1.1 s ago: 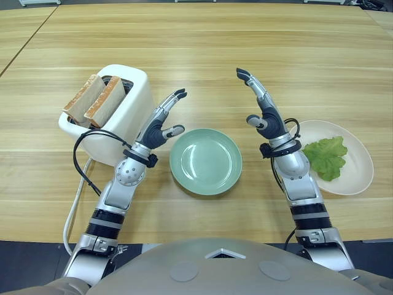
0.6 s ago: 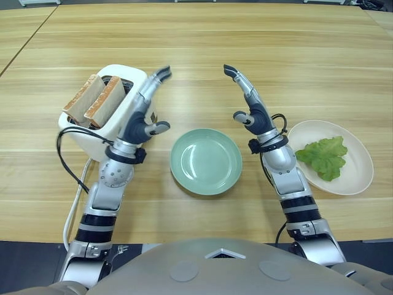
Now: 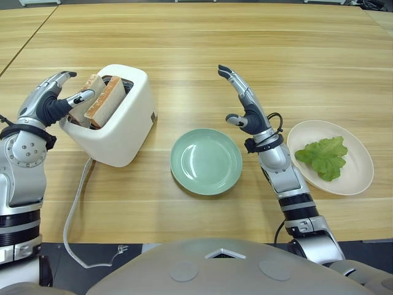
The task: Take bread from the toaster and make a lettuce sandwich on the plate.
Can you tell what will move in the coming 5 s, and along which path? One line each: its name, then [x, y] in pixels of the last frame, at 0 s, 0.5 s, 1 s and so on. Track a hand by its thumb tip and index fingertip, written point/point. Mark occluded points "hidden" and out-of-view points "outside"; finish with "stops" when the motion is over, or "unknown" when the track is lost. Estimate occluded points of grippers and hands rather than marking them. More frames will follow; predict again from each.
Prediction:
slice of bread: [90, 106] [87, 102] [80, 74] [145, 45] [204, 135] [209, 158] [206, 160] stops
slice of bread: [109, 108] [100, 103] [108, 108] [111, 108] [109, 108] [109, 108] [108, 108] [109, 108] [109, 108] [109, 108] [115, 94]
green lettuce leaf: [323, 158] [323, 158] [323, 158] [323, 158] [321, 158] [327, 167] [313, 147] [255, 148] [220, 159] [205, 159] [203, 158]
cream plate: [330, 157] [330, 157] [330, 157] [330, 157] [329, 157] [334, 165] [331, 163] [326, 163] stops
left robot hand: [93, 93]/[76, 74] [80, 96]/[71, 87] [70, 65]/[60, 52] [126, 24]/[118, 14] [198, 118]/[197, 112] [209, 128]/[205, 127] [202, 111]/[212, 117] [204, 102]/[214, 109] [189, 64]/[201, 63] [168, 74]/[162, 49] [134, 70]/[119, 44]
right robot hand: [226, 119]/[218, 71] [223, 120]/[216, 74] [222, 121]/[214, 73] [254, 101]/[262, 59] [316, 148]/[332, 135] [334, 162]/[340, 152] [317, 126]/[313, 118] [268, 123]/[263, 117] [231, 137]/[227, 131] [210, 152]/[201, 122] [213, 147]/[203, 106]

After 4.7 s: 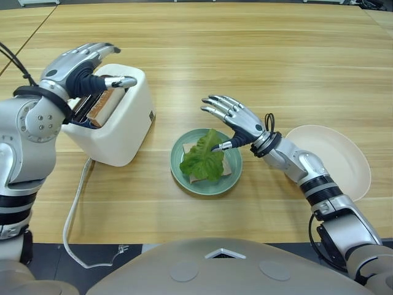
slice of bread: [207, 161] [207, 161] [207, 161] [207, 161] [207, 162] [209, 165] [209, 166] [213, 161] [213, 159] [207, 150] [202, 133]
slice of bread: [109, 108] [120, 83] [131, 59] [184, 114] [205, 151] [206, 155] [207, 155] [209, 150] [210, 149] [205, 140] [199, 124]
green lettuce leaf: [203, 158] [203, 158] [203, 158] [203, 158] [204, 160] [205, 163] [206, 163] [208, 158] [209, 157] [204, 148] [198, 131]
green plate: [206, 162] [206, 162] [206, 162] [206, 162] [206, 163] [208, 168] [208, 169] [211, 164] [211, 162] [206, 152] [200, 135]
left robot hand: [136, 81]/[120, 50] [132, 61]/[119, 39] [128, 40]/[118, 27] [180, 93]/[176, 86] [209, 130]/[206, 125] [212, 136]/[210, 130] [213, 137]/[211, 131] [213, 99]/[219, 93] [189, 156]/[196, 153] [171, 204]/[178, 203] [180, 159]/[188, 137]
right robot hand: [211, 149]/[201, 108] [214, 146]/[205, 103] [216, 143]/[209, 99] [240, 114]/[242, 68] [249, 101]/[254, 56] [254, 118]/[242, 67] [240, 182]/[210, 147] [234, 186]/[206, 154] [237, 205]/[221, 189] [232, 209]/[225, 205] [251, 153]/[237, 122]

